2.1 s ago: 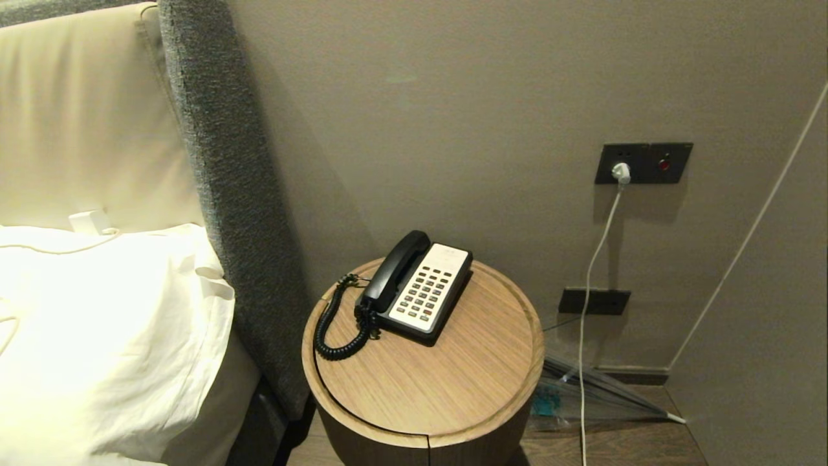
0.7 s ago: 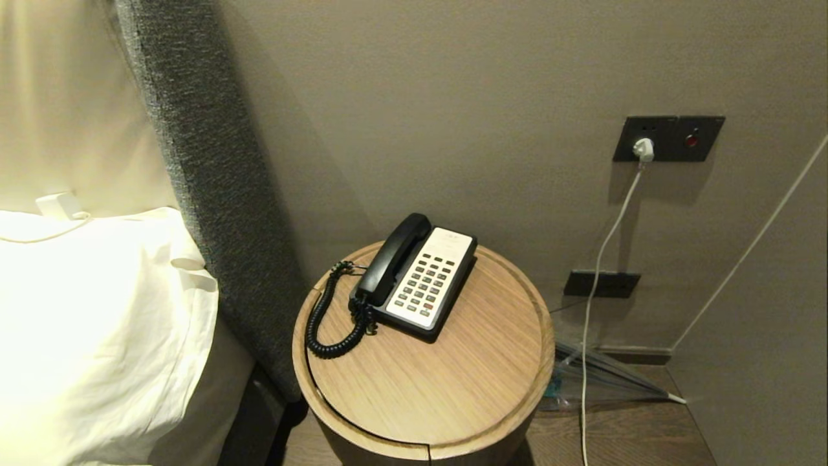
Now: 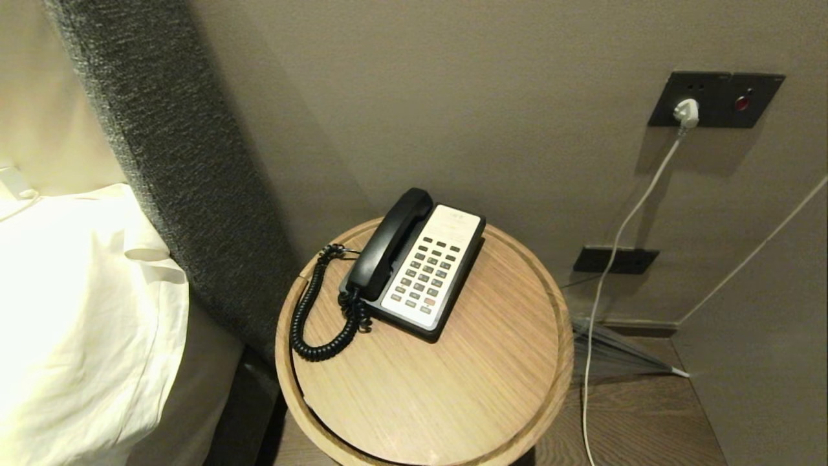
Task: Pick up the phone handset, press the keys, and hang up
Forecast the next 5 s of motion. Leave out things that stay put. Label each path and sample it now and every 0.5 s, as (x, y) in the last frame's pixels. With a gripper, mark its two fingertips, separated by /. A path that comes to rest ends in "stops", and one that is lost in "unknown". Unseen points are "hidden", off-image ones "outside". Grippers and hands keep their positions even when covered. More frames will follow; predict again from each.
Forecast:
black phone handset: (389, 243) (385, 234) (381, 226) (379, 224) (379, 224) (379, 224) (379, 224) (379, 224) (379, 224) (378, 222) (318, 200)
robot's left gripper: outside outside outside outside outside (117, 101)/(120, 100) (301, 153)/(338, 160) (336, 174)/(395, 202) (344, 190)/(408, 227) (356, 202)/(401, 229) (362, 203)/(389, 218)

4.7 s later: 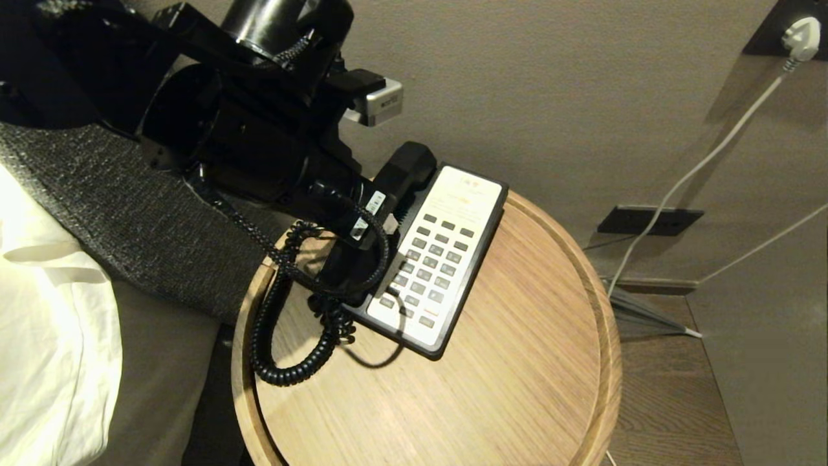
black phone handset: (376, 221) (267, 182) (158, 143) (58, 104) hidden (15, 26) (14, 35) (13, 49) (11, 60) stops
robot's left gripper: (365, 208)/(394, 225) (344, 183)/(373, 195) (222, 115)/(258, 102) (7, 132)/(21, 94) outside outside outside outside outside outside outside
robot's right gripper: outside outside outside outside outside outside (814, 202)/(815, 202) (550, 185)/(552, 185) (443, 232)/(445, 232) (422, 231)/(424, 231) (410, 233)/(412, 233)

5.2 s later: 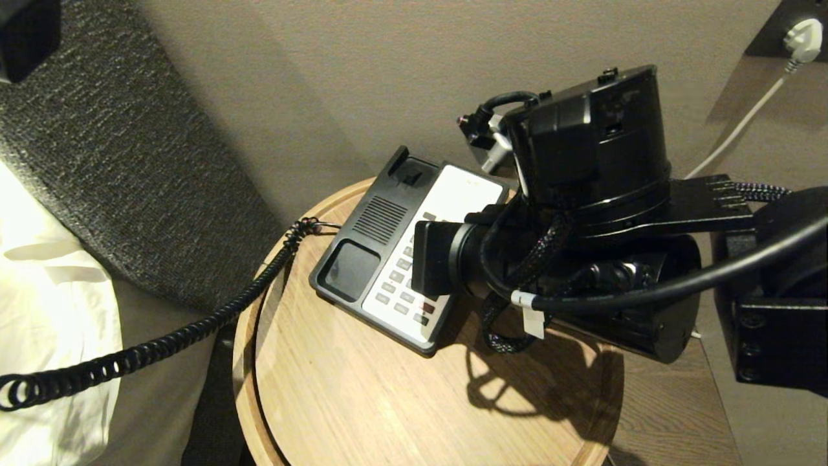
robot's right gripper: (410, 235)/(412, 235) (413, 229)/(415, 230) (410, 228)/(412, 228) (413, 227)/(415, 227) (415, 230)/(416, 230) (416, 224)/(418, 224) (431, 225)/(433, 225) (442, 227)/(444, 227) (450, 238)/(451, 238) stops

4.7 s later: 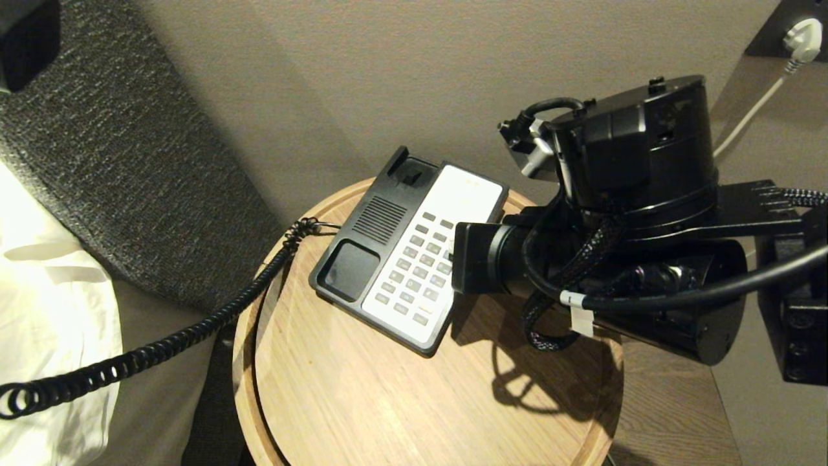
black phone handset: (8, 69) (8, 70) (7, 69) (8, 72) (10, 80) (10, 81) (8, 82) (8, 82) (8, 82) (9, 84) (11, 88)

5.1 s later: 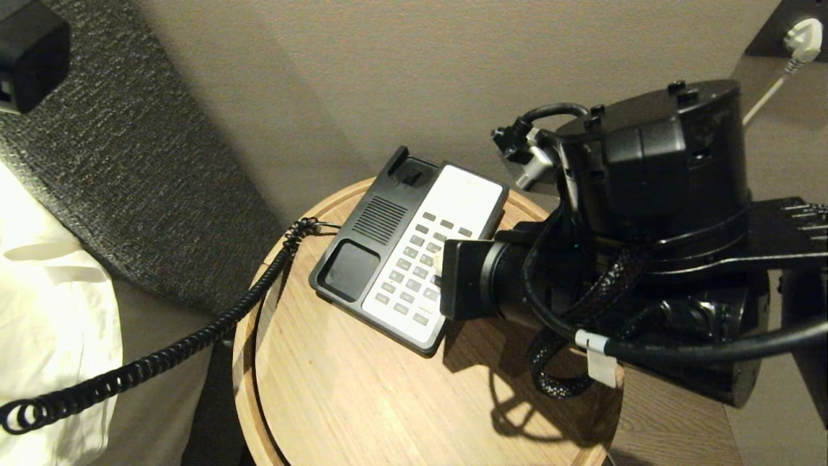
robot's right gripper: (431, 251)/(433, 251) (419, 287)/(421, 287) (421, 285)/(423, 284) (430, 274)/(432, 273) (431, 273)/(433, 273) (433, 275)/(435, 275) (431, 275)/(434, 275) (432, 270)/(434, 270) (445, 245)/(447, 245) (454, 236)/(456, 236) (453, 239)/(455, 239)

